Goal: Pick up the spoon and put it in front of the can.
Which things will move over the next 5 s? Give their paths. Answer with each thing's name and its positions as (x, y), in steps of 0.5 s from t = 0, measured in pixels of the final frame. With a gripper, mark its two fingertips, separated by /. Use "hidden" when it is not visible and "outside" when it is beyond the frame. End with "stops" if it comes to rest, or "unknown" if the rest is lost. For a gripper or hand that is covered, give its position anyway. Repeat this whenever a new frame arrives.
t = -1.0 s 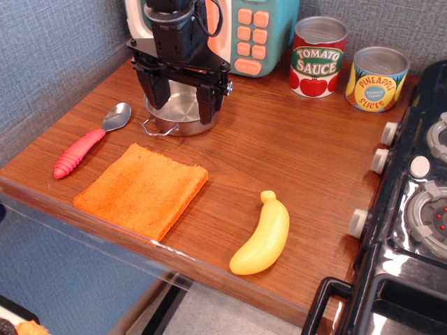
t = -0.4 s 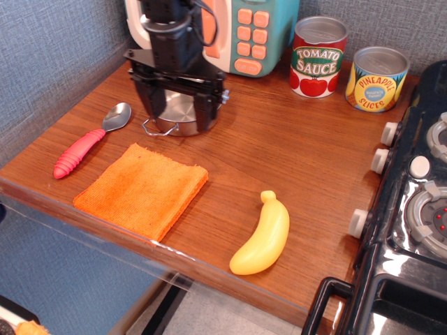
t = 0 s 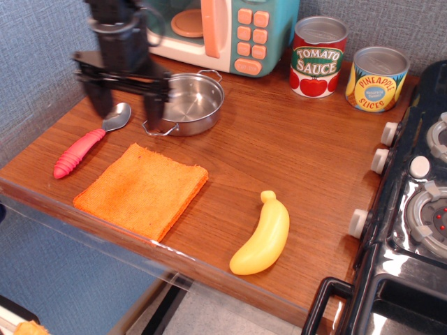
spoon with red handle: (91, 140) (91, 140) (91, 140) (89, 139) (85, 139) (152, 138) (219, 136) (286, 135) (304, 140) (301, 136) (301, 136)
black robot gripper: (103, 117)/(153, 131) (45, 132)/(92, 147) (54, 146)/(98, 158) (65, 146)/(99, 157) (71, 145)/(91, 153) (138, 145)/(159, 152) (204, 144)/(228, 150) (271, 143)/(296, 149) (290, 147)/(314, 152) (270, 137)/(313, 145) (233, 114)/(283, 122)

